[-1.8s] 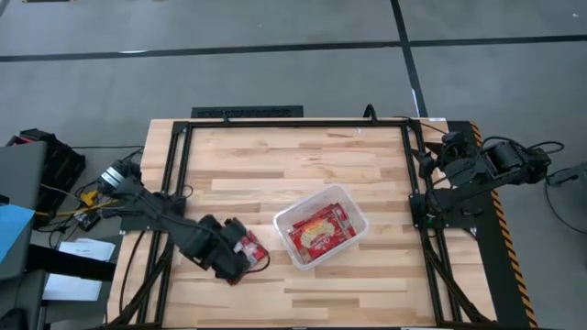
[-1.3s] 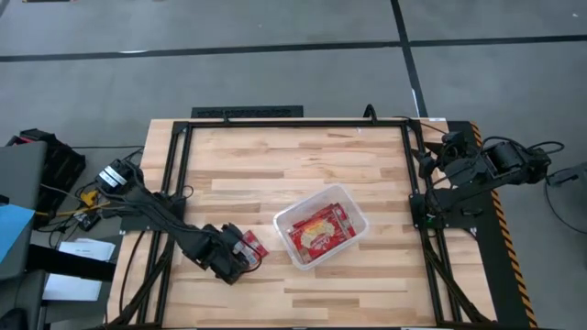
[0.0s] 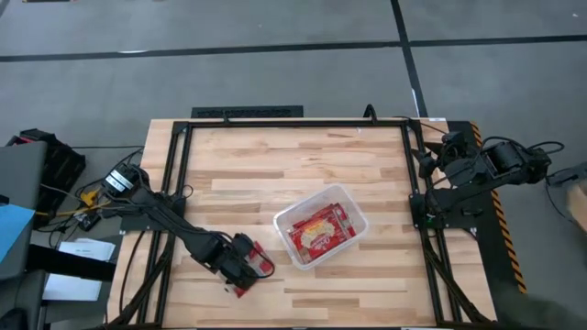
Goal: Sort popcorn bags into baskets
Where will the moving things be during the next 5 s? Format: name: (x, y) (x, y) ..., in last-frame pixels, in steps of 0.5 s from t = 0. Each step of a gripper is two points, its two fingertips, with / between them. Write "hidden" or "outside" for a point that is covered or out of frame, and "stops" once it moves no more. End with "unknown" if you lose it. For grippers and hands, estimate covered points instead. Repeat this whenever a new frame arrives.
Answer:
red popcorn bag in clear wrapper: (245, 268) (247, 270) (247, 270) (247, 269) (249, 272) (251, 275) (253, 279) (263, 268) (301, 223) (319, 230) (323, 231)
robot's left gripper: (243, 267)/(243, 267) (257, 264)/(257, 264) (247, 252)/(254, 265) (240, 252)/(253, 266) (240, 257)/(243, 260) (244, 263)/(244, 263) (249, 268)/(249, 268) (257, 255)/(257, 255) (294, 210)/(294, 210) (314, 214)/(314, 214) (321, 215)/(323, 218)

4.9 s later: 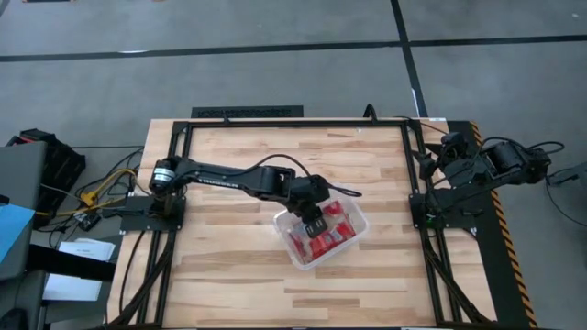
robot's left gripper: (320, 216)/(321, 217) (322, 214)/(327, 224) (320, 173)/(317, 189) (280, 159)/(276, 175) (236, 168)/(231, 180) (229, 178)/(229, 187) (232, 181)/(232, 191) stops
robot's right gripper: (411, 151)/(424, 143) (411, 151)/(424, 143) (404, 154)/(415, 145) (421, 148)/(422, 137) (399, 184)/(395, 168) (380, 187)/(379, 172) (369, 180)/(371, 170) stops

